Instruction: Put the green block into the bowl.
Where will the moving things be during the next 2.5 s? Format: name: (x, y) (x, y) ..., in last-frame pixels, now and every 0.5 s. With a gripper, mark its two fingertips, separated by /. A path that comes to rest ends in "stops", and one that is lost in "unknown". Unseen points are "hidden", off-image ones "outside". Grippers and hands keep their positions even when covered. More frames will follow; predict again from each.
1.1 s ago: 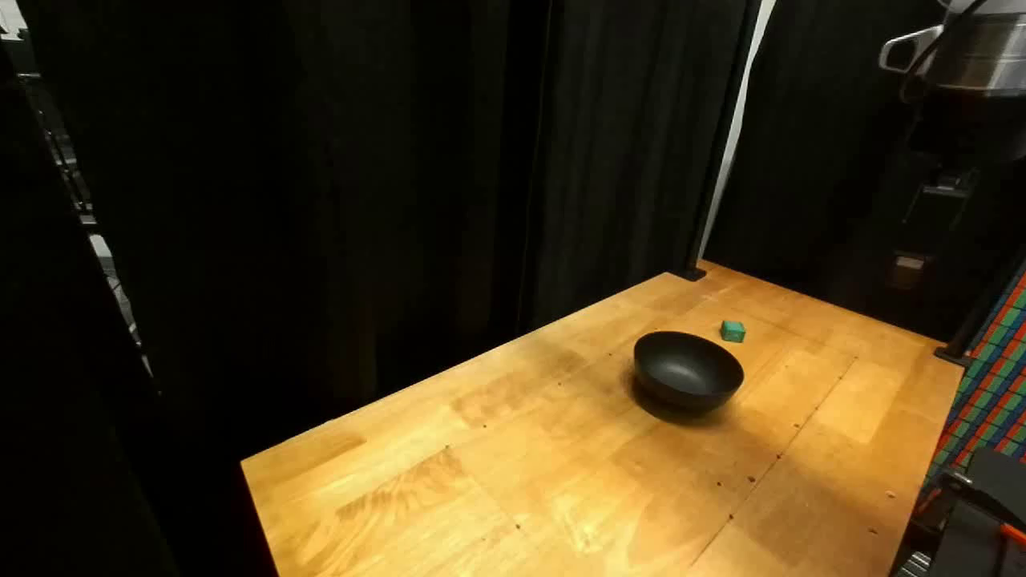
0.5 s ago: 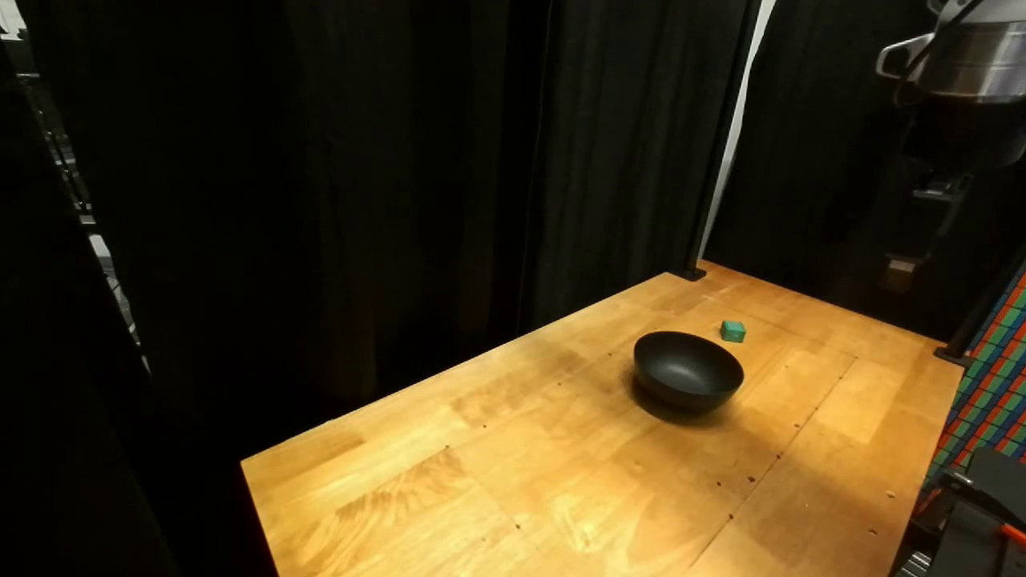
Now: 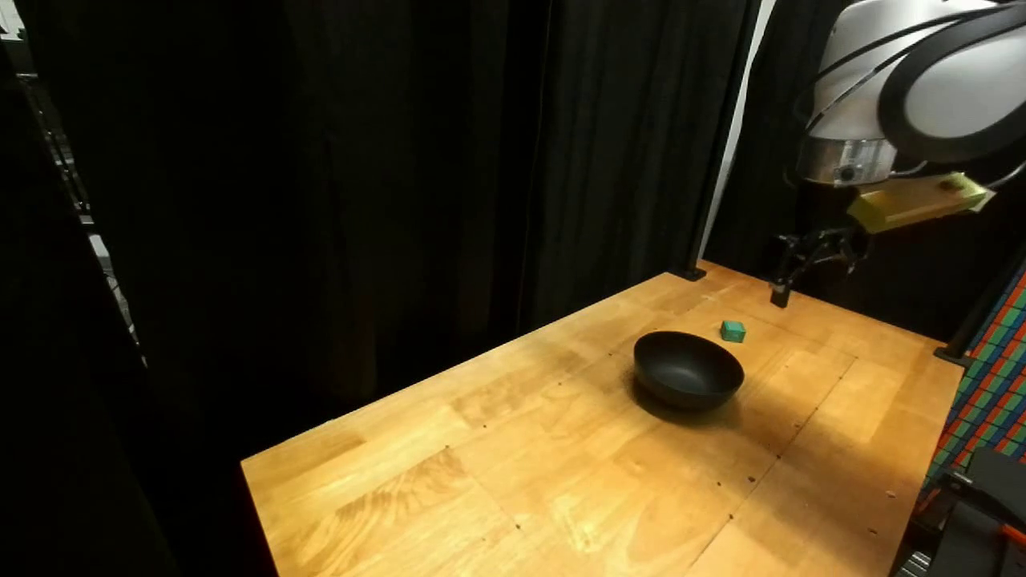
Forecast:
green block: (733, 332) (733, 332) (733, 332) (731, 333) (734, 314) (702, 316)
gripper: (832, 289)/(782, 305) (787, 298)/(736, 298) (758, 320)/(713, 310) (742, 335)/(719, 329) (749, 322)/(726, 318) (712, 321)/(687, 314)

